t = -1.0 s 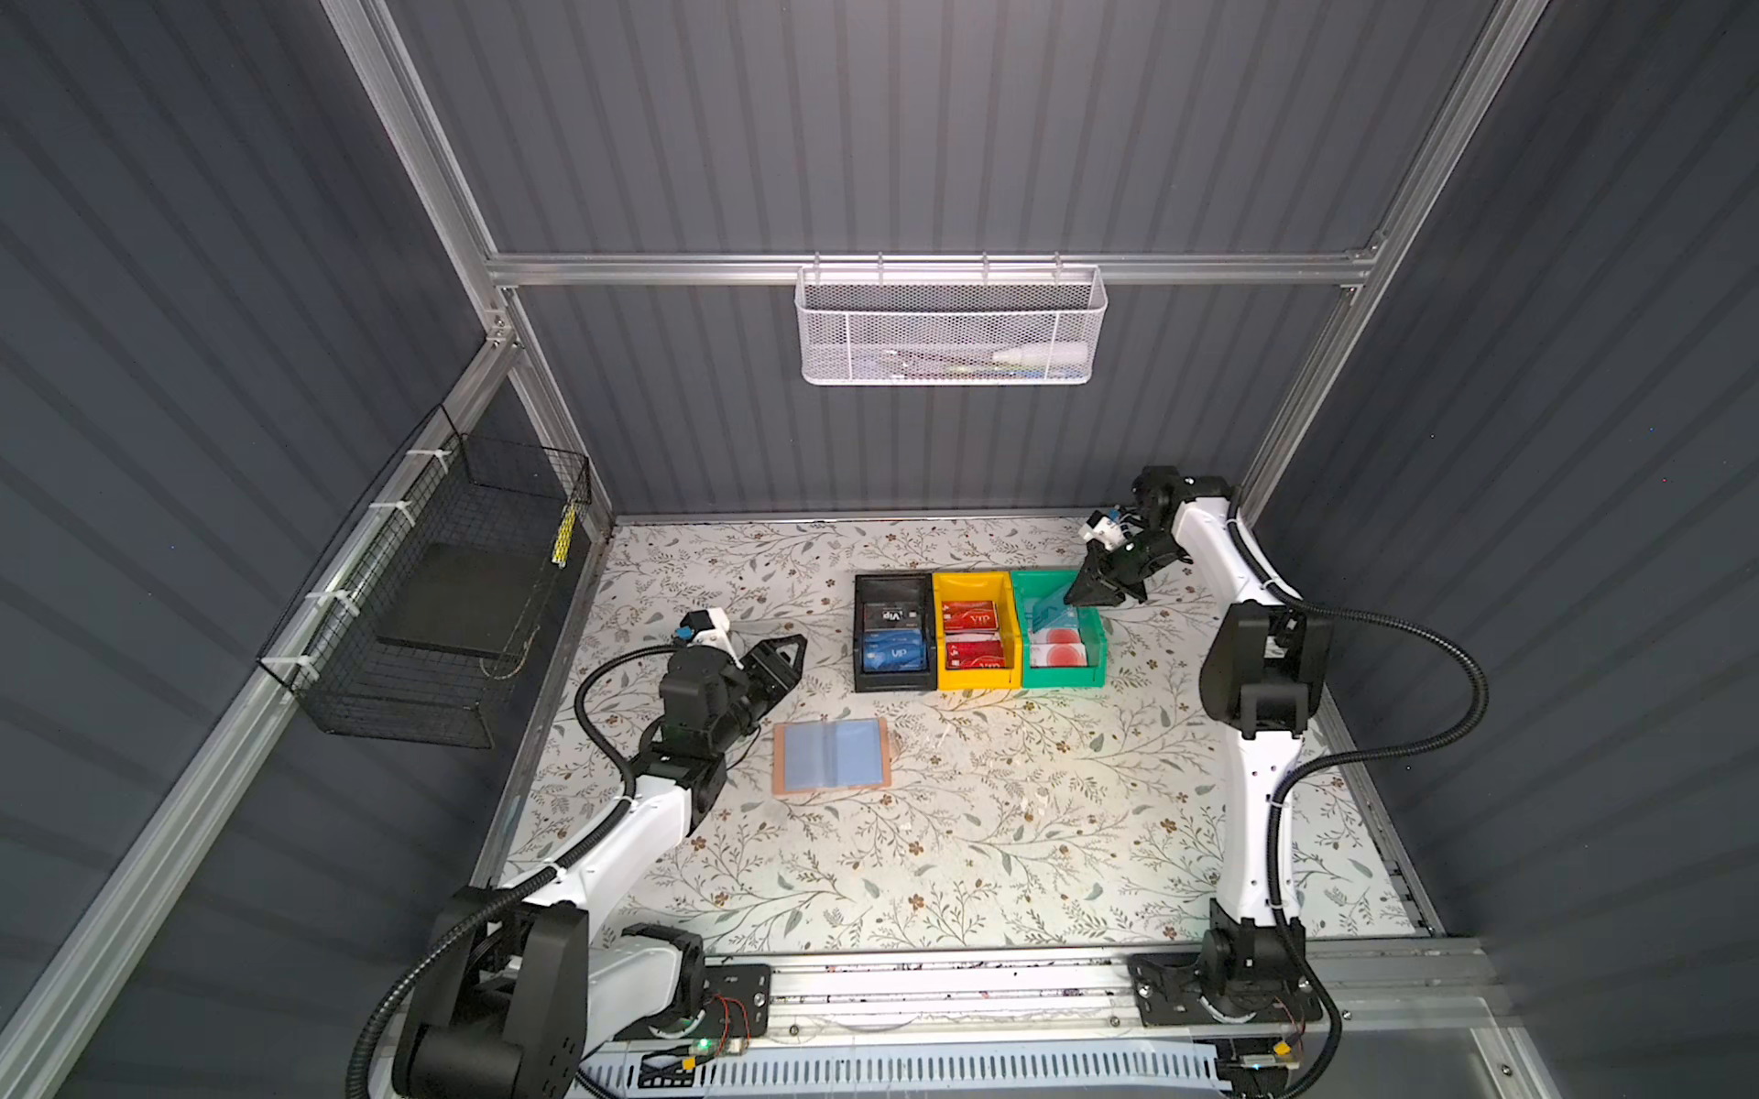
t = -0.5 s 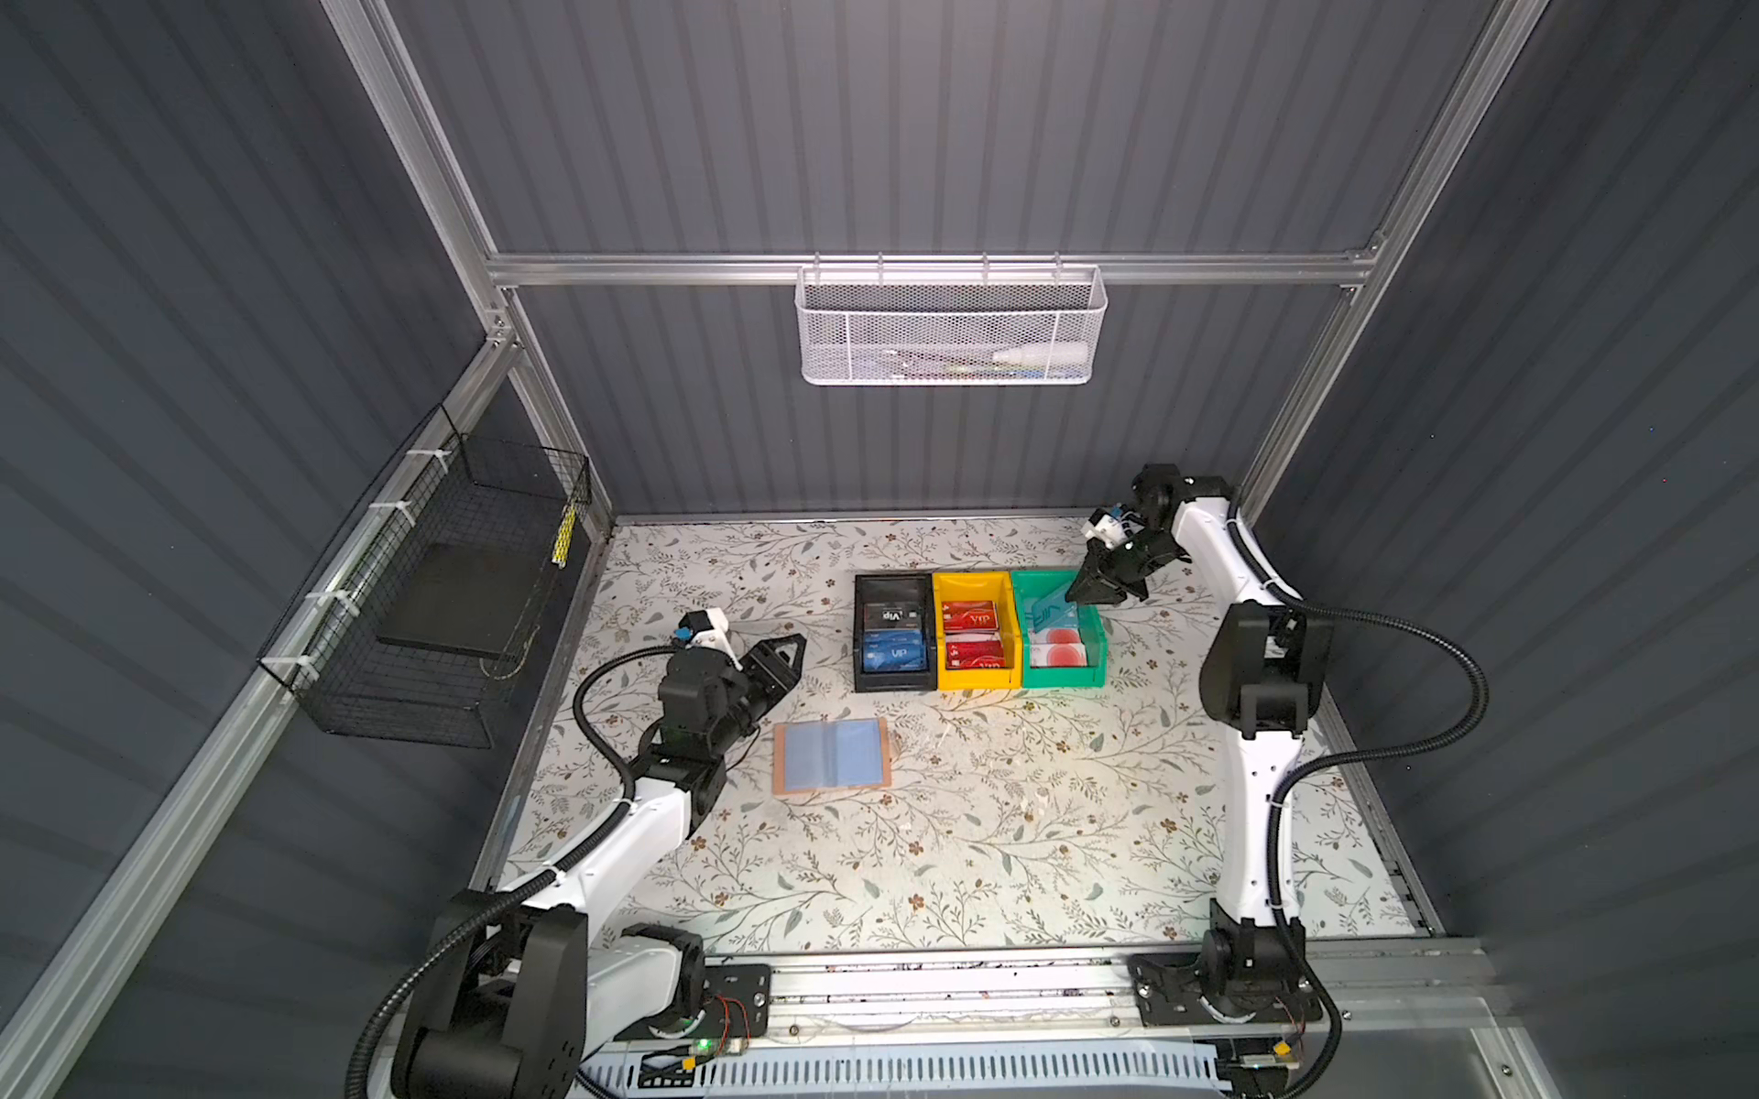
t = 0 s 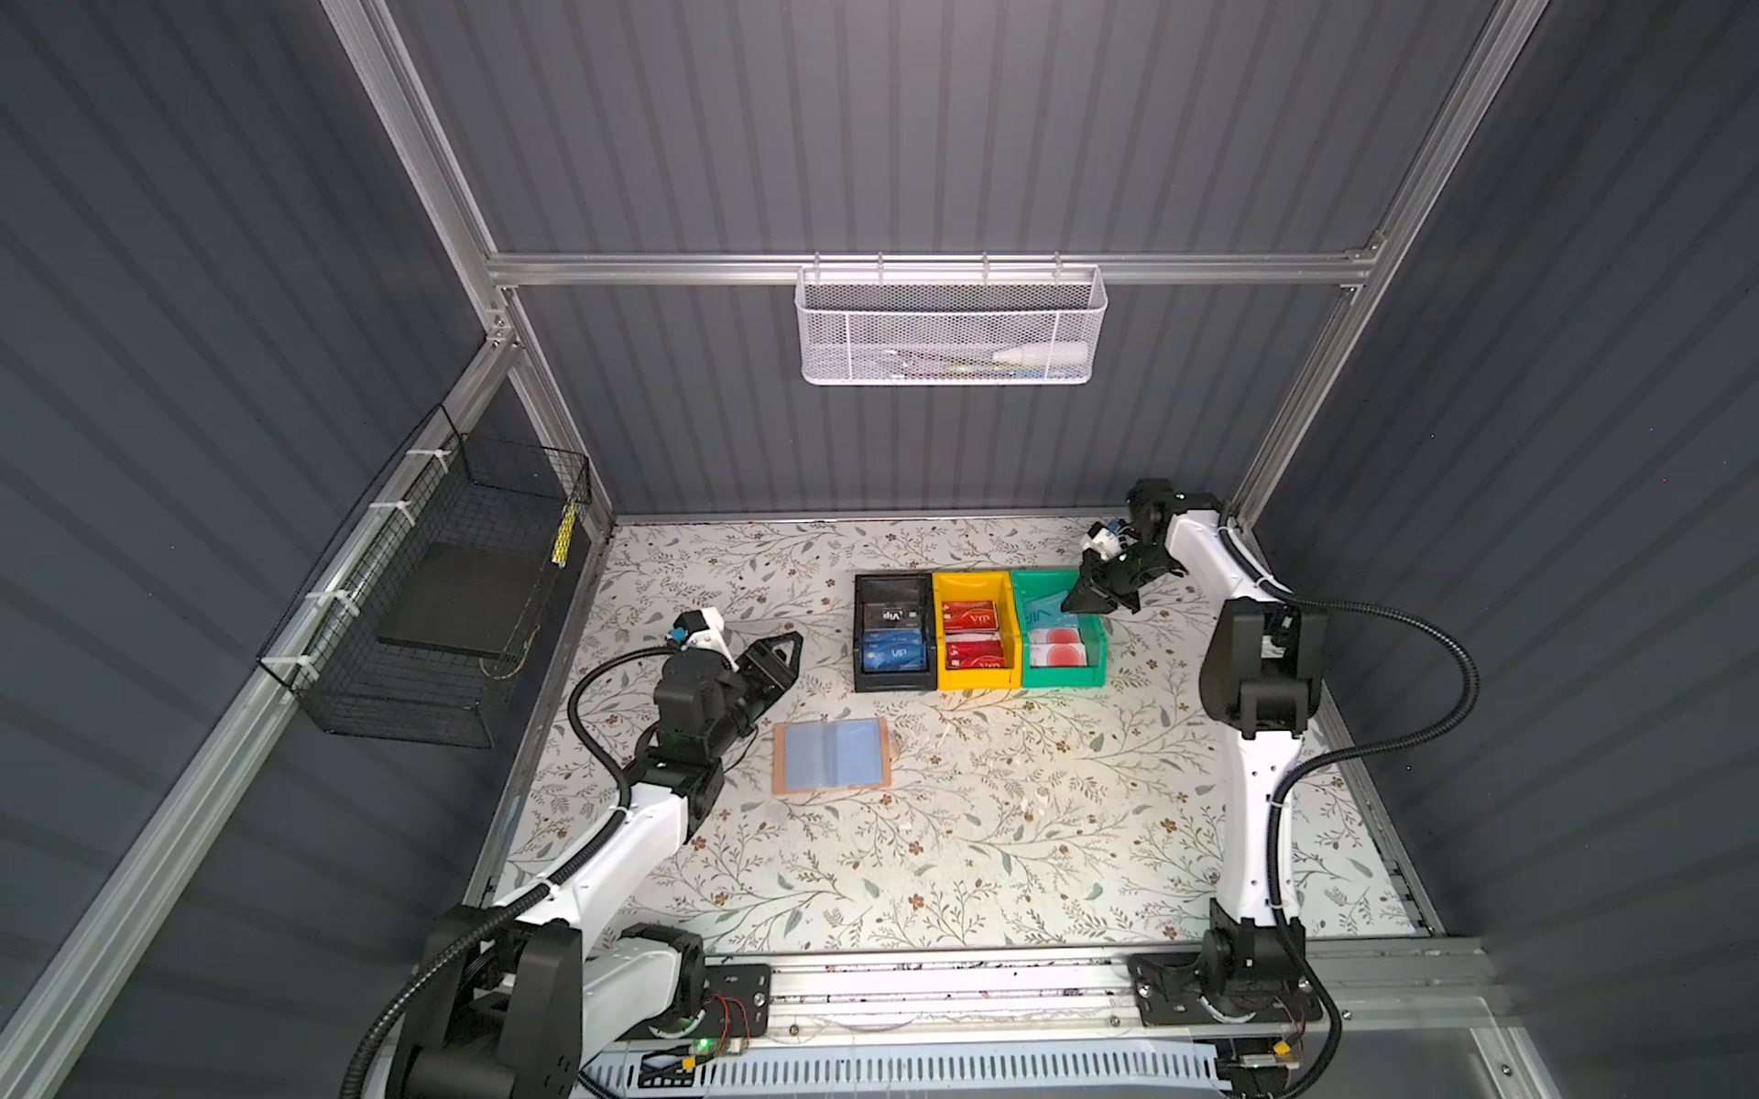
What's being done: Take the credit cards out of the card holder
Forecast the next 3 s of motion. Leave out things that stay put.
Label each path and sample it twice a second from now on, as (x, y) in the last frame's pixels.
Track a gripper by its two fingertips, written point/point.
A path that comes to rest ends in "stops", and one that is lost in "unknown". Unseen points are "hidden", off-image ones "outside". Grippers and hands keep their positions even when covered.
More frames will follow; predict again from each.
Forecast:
left gripper: (797, 635)/(794, 668) (797, 640)/(794, 673) (795, 652)/(792, 682) (759, 639)/(772, 680) (636, 672)/(716, 663) (625, 699)/(719, 684) (665, 684)/(751, 679)
right gripper: (1061, 604)/(1069, 610) (1069, 591)/(1077, 599) (1067, 607)/(1075, 615) (1093, 634)/(1108, 662) (1137, 658)/(1142, 700) stops

